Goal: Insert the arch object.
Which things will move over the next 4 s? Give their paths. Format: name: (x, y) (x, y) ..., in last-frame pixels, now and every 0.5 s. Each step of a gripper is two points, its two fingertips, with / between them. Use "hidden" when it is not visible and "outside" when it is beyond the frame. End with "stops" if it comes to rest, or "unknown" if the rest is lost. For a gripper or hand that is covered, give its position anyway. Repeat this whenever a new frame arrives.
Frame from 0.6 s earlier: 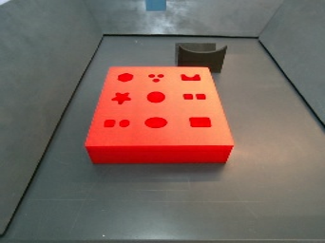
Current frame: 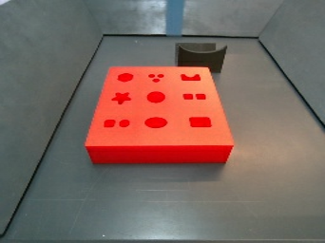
blue arch peg: (175, 10) (183, 21) (191, 32) (199, 38) (210, 41) (214, 42) (207, 45) (199, 49) (195, 53)
robot gripper: outside outside (201, 34)/(187, 30) (208, 37)/(195, 33) (217, 41)/(207, 36) (218, 42)/(212, 37) (209, 47)/(207, 41) (200, 51)/(199, 45) (196, 54)/(195, 48)

